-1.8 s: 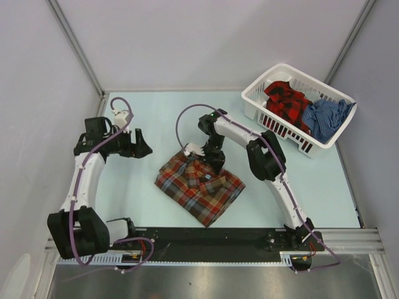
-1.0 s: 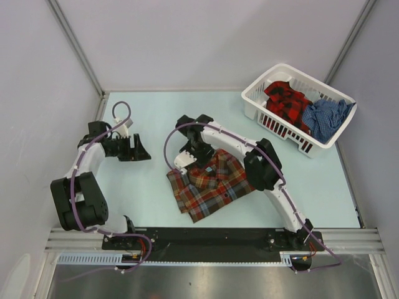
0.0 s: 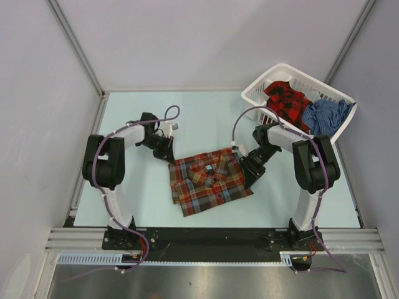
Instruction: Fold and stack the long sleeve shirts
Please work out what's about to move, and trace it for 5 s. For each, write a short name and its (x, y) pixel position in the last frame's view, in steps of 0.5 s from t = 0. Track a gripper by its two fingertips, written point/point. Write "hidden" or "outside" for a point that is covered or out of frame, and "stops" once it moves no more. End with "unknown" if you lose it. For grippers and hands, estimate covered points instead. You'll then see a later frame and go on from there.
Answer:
robot's left gripper: (175, 163)/(175, 163) (180, 144)/(187, 151) (211, 154)/(215, 164) (237, 158)/(239, 171) (234, 170)/(234, 170) (233, 180)/(233, 180) (230, 195)/(230, 195) (230, 194)/(230, 194) (220, 167)/(221, 176) (185, 176)/(190, 189) (181, 197)/(182, 207)
robot's right gripper: (245, 189)/(247, 187) (243, 182)/(246, 182) (253, 172)/(255, 173) (254, 170)/(256, 171) (251, 173)/(254, 175) (244, 182)/(246, 183) (242, 184)/(244, 186) (240, 187)/(241, 187) (245, 184)/(245, 184) stops

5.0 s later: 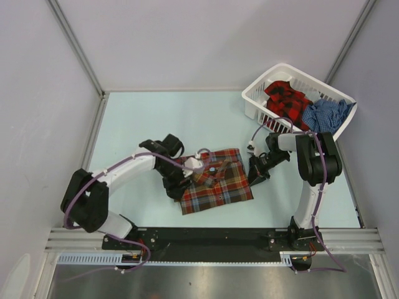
robot's left gripper: (178, 190)/(181, 201) (185, 207)/(181, 218) (193, 208)/(187, 216) (187, 213)/(187, 213) (186, 213)/(186, 213) (186, 211)/(181, 217) (200, 166)/(202, 179) (191, 172)/(195, 180) (193, 179)/(194, 181) (193, 174)/(193, 174) (189, 165)/(189, 165)
robot's right gripper: (246, 186)/(246, 186) (246, 186)/(246, 186) (246, 186)/(246, 186) (248, 186)/(248, 186) (251, 185)/(251, 185) (252, 187)/(252, 187) (249, 189)/(251, 189) (252, 169)/(256, 168) (239, 170)/(242, 169) (240, 167)/(240, 167) (240, 154)/(240, 154)

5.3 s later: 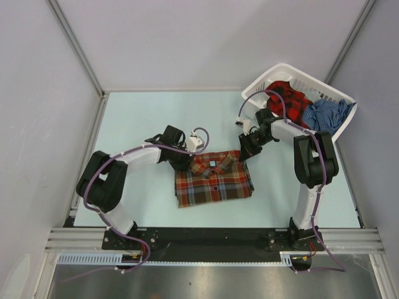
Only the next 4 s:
folded multicolour plaid shirt: (213, 178) (213, 178) (213, 178) (207, 172) (198, 134) (196, 110) stops
robot's left gripper: (186, 168)/(187, 170) (168, 163)/(181, 166) (175, 180)/(184, 178) (178, 175)/(178, 175) (168, 128)/(168, 128) (171, 101)/(171, 101) (152, 95)/(169, 98) (142, 97)/(162, 106) unknown
robot's right gripper: (240, 160)/(241, 160) (241, 162)/(251, 159) (241, 173)/(249, 174) (237, 170)/(237, 170) (223, 125)/(223, 125) (223, 104)/(223, 104) (214, 104)/(230, 99) (228, 105)/(245, 91) unknown

